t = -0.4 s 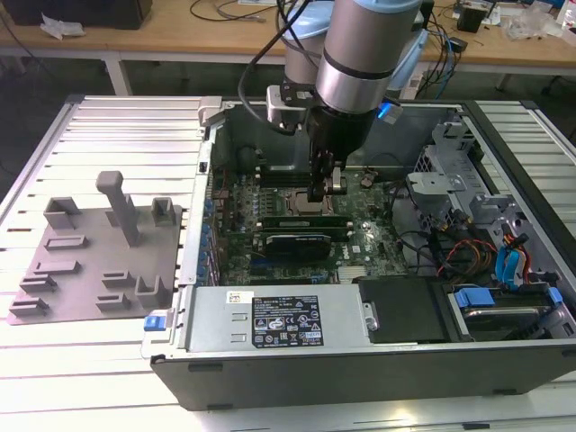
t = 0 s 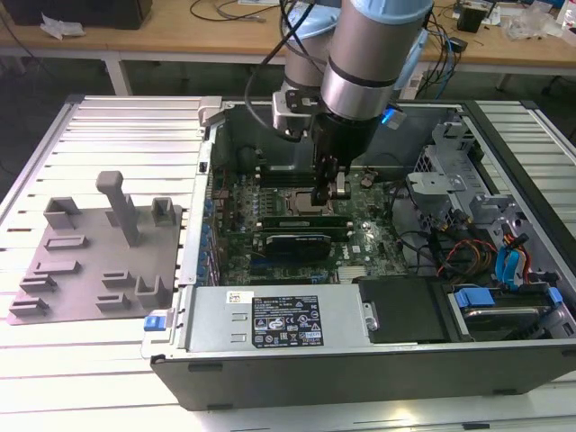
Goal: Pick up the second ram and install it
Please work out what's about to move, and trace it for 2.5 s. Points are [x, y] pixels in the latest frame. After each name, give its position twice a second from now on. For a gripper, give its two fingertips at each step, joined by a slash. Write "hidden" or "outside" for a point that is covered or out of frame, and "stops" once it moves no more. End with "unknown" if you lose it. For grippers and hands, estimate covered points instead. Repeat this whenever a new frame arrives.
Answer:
gripper: [316, 209]/[316, 209] [335, 220]/[335, 220] [335, 222]/[335, 222] [302, 222]/[302, 222] [278, 223]/[278, 223] [277, 224]/[277, 224]

